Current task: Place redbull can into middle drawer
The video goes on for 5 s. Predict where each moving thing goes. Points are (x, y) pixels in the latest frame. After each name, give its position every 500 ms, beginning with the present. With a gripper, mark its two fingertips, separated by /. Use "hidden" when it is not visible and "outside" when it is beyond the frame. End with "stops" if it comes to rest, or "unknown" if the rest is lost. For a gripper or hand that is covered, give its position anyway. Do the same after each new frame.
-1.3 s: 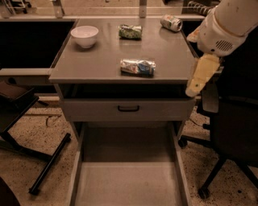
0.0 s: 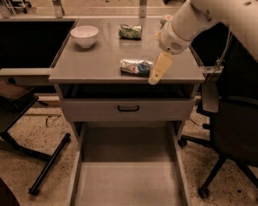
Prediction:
silver and blue Red Bull can: (137, 67) (137, 67) (137, 67) (137, 67) (137, 67) (136, 64) (136, 61) (140, 57) (146, 56) (145, 74) (139, 95)
robot gripper: (152, 82)/(156, 36) (148, 81)/(153, 38) (144, 80)/(150, 39) (140, 76)/(146, 38) (139, 74)/(144, 41) (139, 71)/(143, 47) (141, 66)/(143, 50) (147, 62)/(149, 47) (154, 62)/(155, 45) (155, 80)/(153, 61) (149, 101)/(146, 83)

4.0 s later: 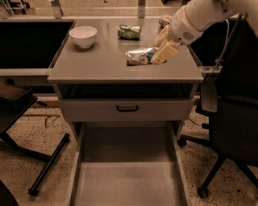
silver and blue Red Bull can: (146, 56) (145, 74) (139, 95) (138, 97) (137, 113) (134, 133) (131, 145) (126, 158) (117, 185) (112, 184) (111, 181)
robot gripper: (154, 62)/(155, 45) (155, 80)/(153, 61) (149, 101)/(146, 83) (148, 103)/(145, 85) (146, 120)/(144, 102) (143, 140)/(141, 123) (139, 151)/(138, 135) (133, 165)/(133, 148) (125, 191)/(126, 174) (119, 191)/(121, 176) (117, 189)/(121, 173)

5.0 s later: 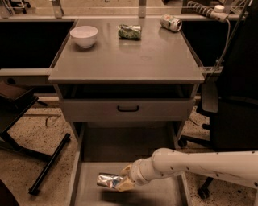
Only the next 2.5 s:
silver and blue Red Bull can: (111, 181) (109, 176) (106, 171) (107, 169) (108, 167) (106, 171)
robot gripper: (117, 189)/(121, 173) (113, 183)/(118, 169) (110, 177)/(114, 164) (110, 176)/(115, 163) (111, 174)/(115, 162) (110, 183)/(121, 155)

